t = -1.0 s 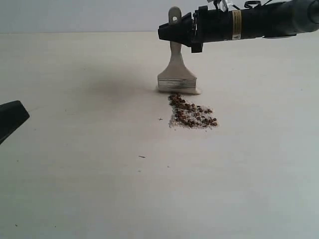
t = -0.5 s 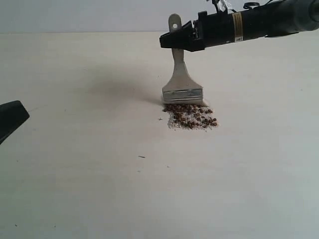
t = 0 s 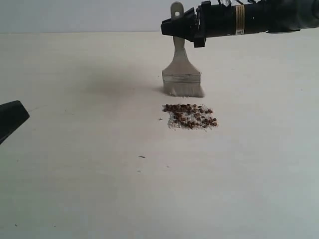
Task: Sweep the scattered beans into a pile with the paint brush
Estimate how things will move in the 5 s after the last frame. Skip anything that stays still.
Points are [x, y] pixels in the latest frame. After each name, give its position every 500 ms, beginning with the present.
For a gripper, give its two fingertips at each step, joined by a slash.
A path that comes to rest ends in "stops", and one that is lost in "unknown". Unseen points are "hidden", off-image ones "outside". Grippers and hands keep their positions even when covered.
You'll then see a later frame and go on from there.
wooden paint brush: [181, 60] [178, 25] [160, 62] [168, 78] [176, 94] [216, 92] [255, 91] [274, 95] [262, 107] [255, 114] [255, 117]
right black gripper: [162, 30]/[163, 23] outside [164, 29]/[172, 15] [157, 46]/[161, 35] [150, 64]/[151, 56] [185, 58]/[188, 42] [219, 51]/[225, 28] [239, 53]/[246, 26] [235, 65]/[242, 42] [233, 72]/[240, 51] outside

